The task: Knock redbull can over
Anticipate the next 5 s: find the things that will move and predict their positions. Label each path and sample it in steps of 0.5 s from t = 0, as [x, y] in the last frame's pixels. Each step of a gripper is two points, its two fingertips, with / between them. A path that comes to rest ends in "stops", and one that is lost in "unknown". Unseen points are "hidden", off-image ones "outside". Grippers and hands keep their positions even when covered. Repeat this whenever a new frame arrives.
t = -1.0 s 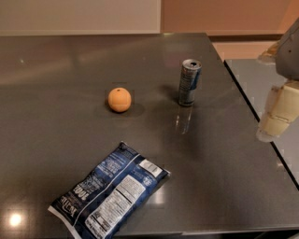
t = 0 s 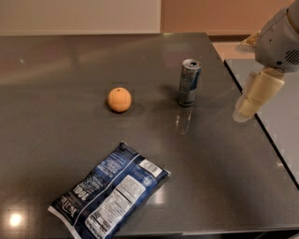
blue and silver Red Bull can: [189, 83] [189, 83] [189, 83] [189, 83] [189, 83] [189, 83] [189, 84] [193, 80] [199, 80] [201, 83] [200, 87]
robot gripper with beige fingers: [239, 118]/[238, 48] [219, 109]/[220, 46] [201, 98]/[207, 44] [194, 91]/[202, 47] [189, 88]/[199, 49] [186, 86]/[193, 60] [186, 84]/[191, 68] [190, 80]/[194, 64] [194, 81]/[196, 64] [196, 85]/[196, 69] [195, 90]/[194, 73]

